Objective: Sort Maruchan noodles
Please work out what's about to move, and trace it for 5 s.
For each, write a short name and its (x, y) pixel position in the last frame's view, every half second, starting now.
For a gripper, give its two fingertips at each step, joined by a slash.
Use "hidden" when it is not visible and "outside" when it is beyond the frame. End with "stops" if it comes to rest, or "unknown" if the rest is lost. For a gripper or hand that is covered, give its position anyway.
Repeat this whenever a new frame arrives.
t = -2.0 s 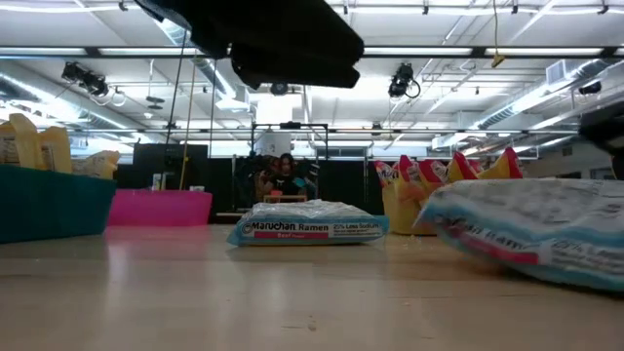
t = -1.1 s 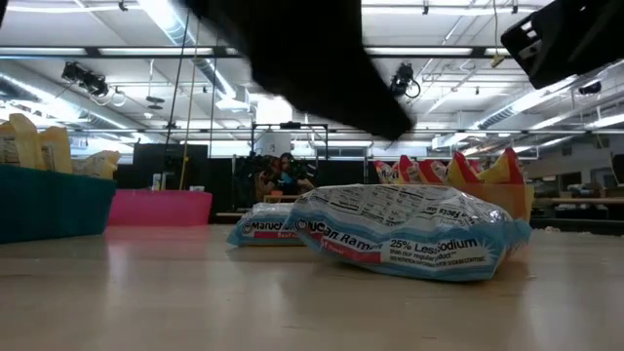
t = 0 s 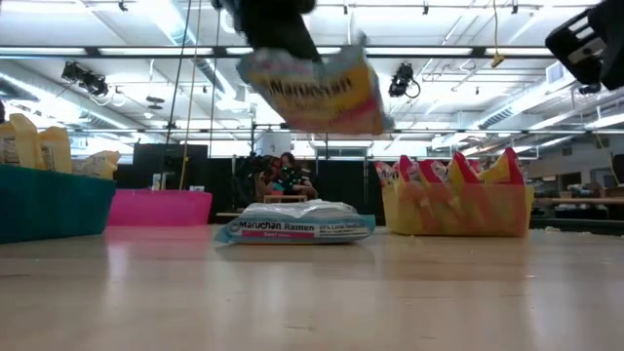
blue-edged Maruchan ramen packet: (316, 90) (293, 82) (310, 119) (293, 206) (282, 222) (282, 222) (286, 223) (296, 224) (291, 221) (210, 124) (164, 131)
robot's left gripper: (319, 68)/(319, 68) (279, 79)/(279, 79) (297, 86)/(297, 86) (287, 138)/(285, 138) (269, 108)/(279, 72) (271, 9)/outside (141, 179)/(215, 132) (191, 246)/(269, 204) (259, 244)/(278, 234) (196, 96)/(196, 96) (162, 124)/(162, 124)
robot's right gripper: outside/(612, 85) outside outside/(581, 152) (507, 160)/(485, 159) (413, 160)/(401, 154) (491, 156)/(460, 152) outside outside outside outside outside

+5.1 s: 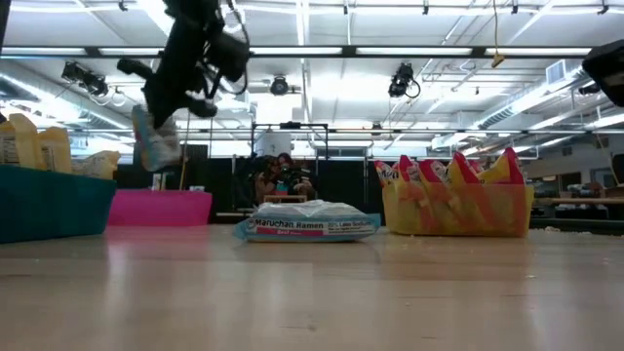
blue-edged Maruchan ramen packet: (157, 138) (148, 157) (138, 176) (130, 191) (127, 192) (125, 193) (123, 190) (122, 188) (122, 187) (123, 189) (124, 179)
robot's left gripper: (154, 128)/(154, 128) (138, 153)/(138, 153) (129, 171)/(130, 171) (116, 180)/(116, 180) (110, 188)/(110, 188) (107, 181)/(112, 185) (98, 155)/(108, 162) (131, 146)/(158, 150) (103, 160)/(133, 167) (116, 183)/(146, 186) (127, 179)/(128, 180)

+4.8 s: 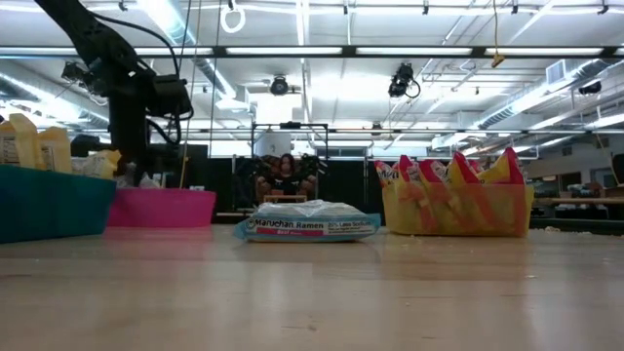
blue-edged Maruchan ramen packet: (128, 193) (118, 159) (113, 155) (118, 175) (116, 185) (109, 188) (109, 190) stops
pink plastic basket: (159, 208) (152, 208) (150, 208) (149, 208) (141, 205) (137, 206) (137, 207) (137, 208) (132, 208) stops
robot's left gripper: (127, 186)/(137, 187) (121, 146)/(122, 147) (93, 152)/(93, 153) (137, 173)/(138, 173) (88, 162)/(88, 162) (84, 179)/(84, 179) (87, 176)/(88, 178) (95, 151)/(108, 161) (134, 177)/(142, 182) (110, 206)/(111, 207) (143, 181)/(147, 183)

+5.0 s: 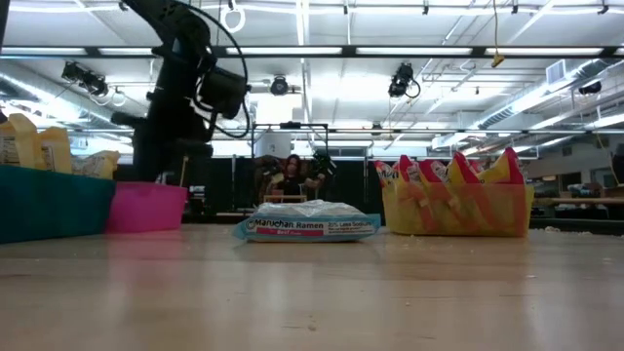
blue-edged Maruchan ramen packet: (307, 222) (307, 222) (307, 222) (307, 222) (307, 222) (307, 222) (307, 222) (307, 222) (307, 222) (305, 212) (297, 161)
pink plastic basket: (130, 208) (125, 207) (128, 207) (130, 208) (130, 208) (136, 205) (148, 207) stops
robot's left gripper: (143, 181)/(147, 183) (73, 205)/(73, 206) (85, 196)/(88, 198) (96, 181)/(105, 185) (121, 172)/(130, 172) (109, 188)/(118, 190) (116, 202)/(125, 204) (130, 180)/(137, 181) (321, 136)/(332, 127) (327, 206)/(328, 227) (321, 214)/(322, 215)

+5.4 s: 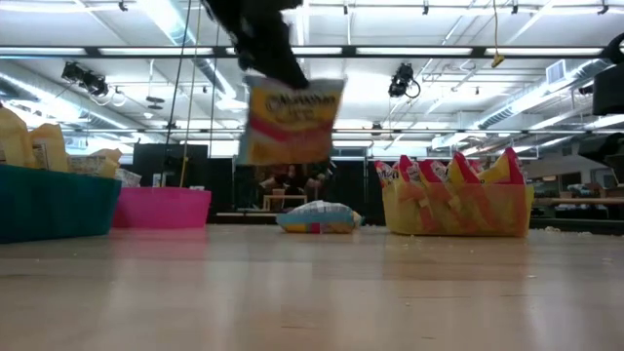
blue-edged Maruchan ramen packet: (290, 121) (178, 130) (167, 146) (156, 162) (145, 178) (146, 178) stops
robot's left gripper: (308, 91)/(308, 91) (195, 113)/(195, 113) (156, 128)/(155, 128) (141, 142)/(139, 142) (132, 161)/(131, 160) (144, 160)/(130, 157) (137, 120)/(139, 121) (125, 143)/(152, 138) (117, 158)/(146, 158) (139, 169)/(166, 166) (137, 174)/(166, 169)
robot's right gripper: outside outside (565, 235)/(533, 220) (472, 205)/(458, 193) (465, 195)/(454, 189) (481, 196)/(467, 191) (486, 200)/(471, 194) (493, 203)/(478, 200) (513, 195)/(493, 194) (509, 192)/(490, 191) (508, 192)/(489, 191)

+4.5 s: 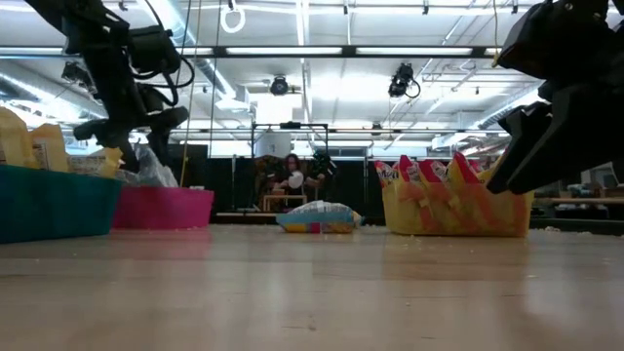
blue-edged Maruchan ramen packet: (150, 180) (150, 180) (154, 179) (146, 143) (140, 164) (130, 176) (142, 178) (149, 184) (150, 191) stops
pink plastic basket: (155, 208) (155, 208) (155, 208) (155, 208) (144, 208) (129, 208) (128, 208) (134, 208) stops
robot's left gripper: (139, 169)/(166, 166) (137, 174)/(166, 169) (147, 181)/(164, 179) (144, 136)/(149, 137) (147, 174)/(150, 175) (123, 172)/(126, 172) (136, 180)/(136, 181) (150, 171)/(148, 174) (159, 164)/(152, 168) (127, 173)/(135, 176) (142, 203)/(142, 203)
robot's right gripper: (509, 192)/(490, 191) (508, 192)/(489, 191) (518, 192)/(496, 191) (519, 193)/(497, 193) (516, 189)/(494, 193) (516, 189)/(494, 193) (515, 191)/(493, 193) (517, 192)/(494, 195) (523, 193)/(498, 197) (533, 194)/(509, 202) (580, 194)/(544, 206)

